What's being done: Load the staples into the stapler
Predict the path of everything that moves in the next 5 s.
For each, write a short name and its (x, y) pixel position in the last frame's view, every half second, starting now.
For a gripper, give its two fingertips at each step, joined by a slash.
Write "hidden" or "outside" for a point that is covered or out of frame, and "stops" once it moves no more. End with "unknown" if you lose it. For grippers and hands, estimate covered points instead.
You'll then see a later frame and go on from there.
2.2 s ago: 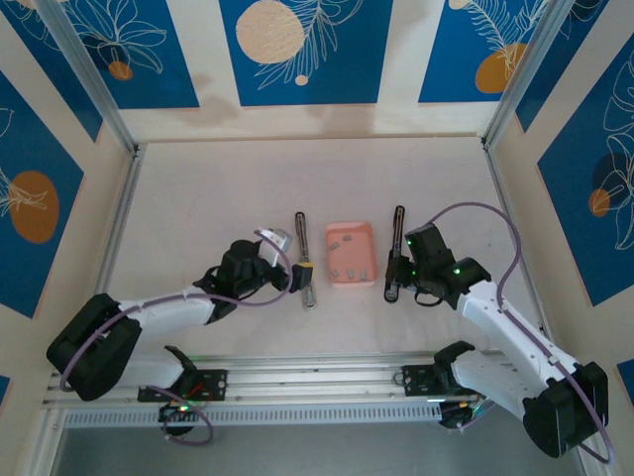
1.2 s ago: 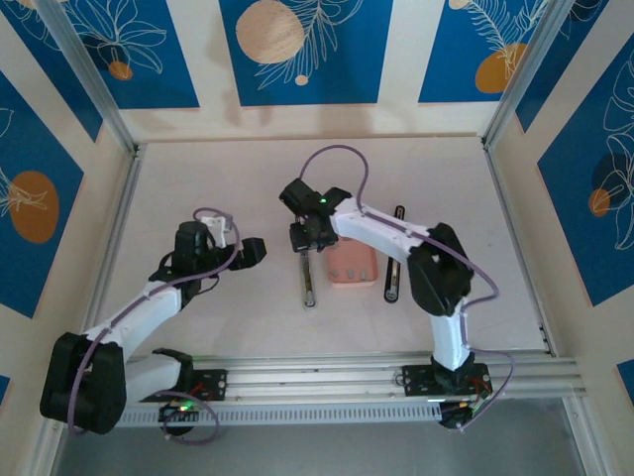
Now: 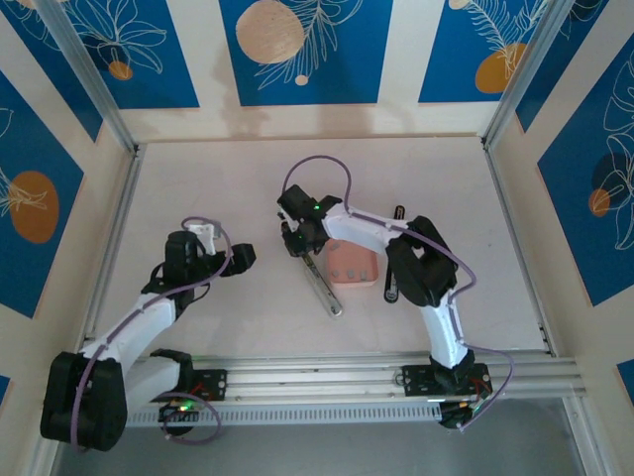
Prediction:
grey stapler: (313, 270) (316, 279) (318, 289) (315, 292) (307, 292) (307, 296) (305, 298) (304, 299) (302, 299) (297, 298) (287, 292)
robot's left gripper: (225, 253)/(252, 249) (234, 239)/(257, 242) (230, 218)/(254, 234) (241, 223)/(258, 252) (250, 242)/(258, 274) (256, 254)/(258, 282) (269, 267)/(267, 290) (276, 273)/(273, 293) (276, 280)/(275, 287) (273, 282)/(272, 289) (263, 277)/(262, 284)
robot's right gripper: (295, 248)/(301, 245) (294, 261)/(299, 256) (294, 275)/(297, 269) (289, 279)/(292, 272) (282, 283)/(284, 275) (284, 288)/(286, 280) (282, 293)/(283, 284) (279, 293)/(281, 285) (278, 295)/(279, 287) (277, 294)/(282, 275) (295, 281)/(304, 266)

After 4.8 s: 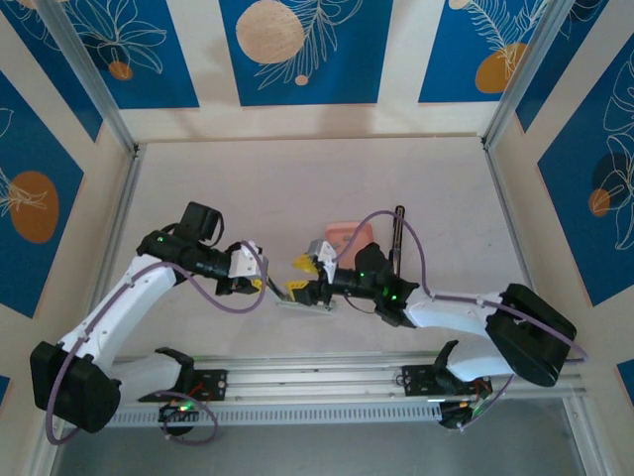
robot's left gripper: (267, 278)/(266, 285) (259, 278)/(258, 285) (258, 283)/(256, 289) (258, 283)/(256, 290) (258, 284)/(257, 291) (258, 284)/(257, 291) (278, 286)/(277, 292) (302, 293)/(302, 299) (309, 290)/(308, 296) (315, 294)/(314, 299) (317, 298)/(316, 304)
robot's right gripper: (286, 283)/(294, 264) (312, 281)/(323, 278) (314, 307)/(324, 310) (308, 309)/(317, 313) (307, 304)/(314, 308) (305, 306)/(310, 309) (305, 306)/(309, 308) (306, 305)/(310, 307) (314, 305)/(321, 308) (335, 302)/(342, 307) (350, 304)/(358, 309)

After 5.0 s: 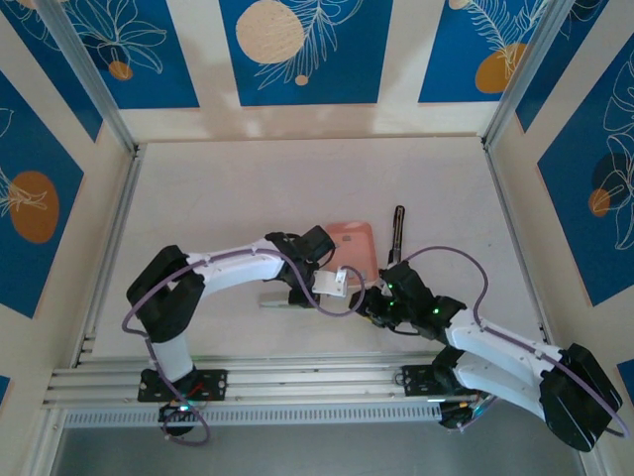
grey stapler: (290, 299) (292, 299) (292, 299) (294, 286) (288, 255) (284, 236) (288, 238) stops
robot's left gripper: (317, 298)/(316, 304) (318, 298)/(318, 303) (319, 298)/(318, 304) (313, 267)/(315, 272) (289, 228)/(294, 229) (283, 210)/(288, 211) (284, 214)/(290, 213) (281, 216)/(297, 213) (274, 209)/(304, 205) (251, 228)/(285, 224) (243, 251)/(275, 249)
robot's right gripper: (350, 304)/(358, 309) (354, 307)/(362, 313) (355, 308)/(363, 313) (356, 307)/(364, 312) (356, 306)/(364, 312) (357, 306)/(366, 311) (358, 305)/(366, 311) (358, 305)/(367, 310) (362, 303)/(370, 309) (377, 281)/(389, 288) (383, 251)/(399, 257)

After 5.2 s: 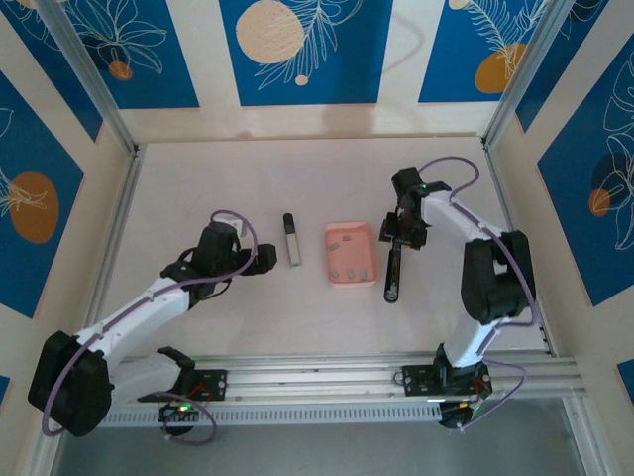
black stapler: (394, 256) (395, 253) (396, 251) (396, 249) (396, 247) (396, 247) (397, 250) (400, 258) (397, 265) (393, 272) (385, 283)
robot's left gripper: (238, 253)/(270, 252) (247, 256)/(277, 255) (245, 257)/(276, 257) (229, 245)/(262, 244) (220, 250)/(252, 244) (221, 253)/(253, 247) (225, 251)/(257, 248) (235, 253)/(264, 252) (239, 250)/(267, 250) (243, 250)/(268, 250) (250, 241)/(273, 246)
robot's right gripper: (388, 241)/(405, 245) (387, 226)/(403, 229) (388, 220)/(403, 222) (388, 219)/(405, 220) (389, 216)/(406, 217) (391, 216)/(407, 217) (396, 217)/(403, 218) (396, 220)/(403, 220) (383, 229)/(390, 229) (382, 238)/(388, 236) (368, 249)/(373, 245)

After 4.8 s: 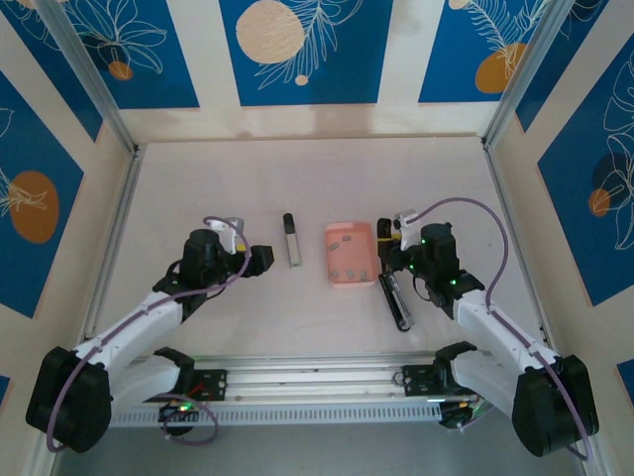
black stapler: (391, 277) (374, 292) (357, 304) (340, 306) (323, 304) (305, 300) (287, 295) (284, 298) stops
robot's left gripper: (247, 247)/(271, 249) (260, 235)/(277, 247) (281, 244)/(289, 264) (299, 266)/(302, 290) (304, 280)/(305, 290) (301, 275)/(302, 284) (282, 278)/(283, 288) (281, 288)/(280, 297) (283, 293)/(282, 303) (291, 293)/(291, 302) (290, 293)/(289, 302)
robot's right gripper: (379, 241)/(385, 238) (354, 261)/(358, 256) (330, 287)/(332, 280) (307, 297)/(309, 289) (296, 296)/(297, 288) (298, 290)/(303, 275) (306, 281)/(315, 274) (316, 294)/(325, 296) (318, 312)/(326, 315) (314, 313)/(321, 315) (324, 309)/(331, 312)

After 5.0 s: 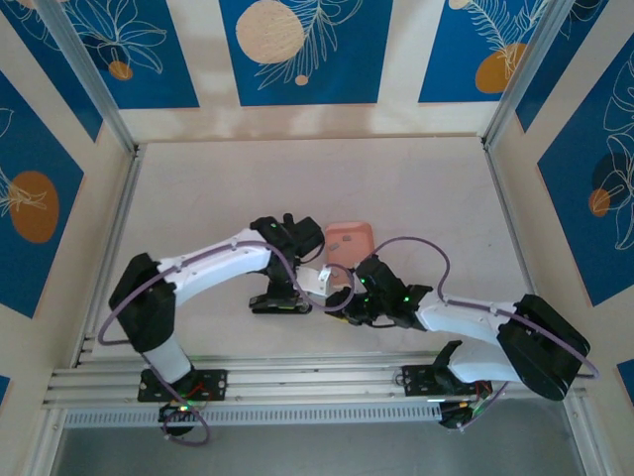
black stapler: (282, 301) (277, 304) (277, 305) (277, 305) (277, 306) (277, 306) (277, 306) (276, 307) (271, 295) (261, 261) (266, 250)
robot's left gripper: (290, 294)/(289, 302) (289, 296)/(288, 305) (296, 288)/(295, 305) (296, 294)/(294, 306) (298, 300)/(298, 307) (299, 303)/(299, 308) (296, 296)/(295, 315) (294, 300)/(294, 313) (289, 291)/(291, 300) (262, 238)/(270, 240) (260, 236)/(268, 234)
robot's right gripper: (324, 309)/(332, 313) (336, 310)/(344, 313) (340, 311)/(347, 315) (340, 311)/(347, 315) (340, 310)/(348, 314) (341, 310)/(349, 314) (341, 309)/(349, 313) (341, 309)/(349, 313) (342, 309)/(350, 312) (344, 306)/(351, 310) (348, 307)/(356, 311)

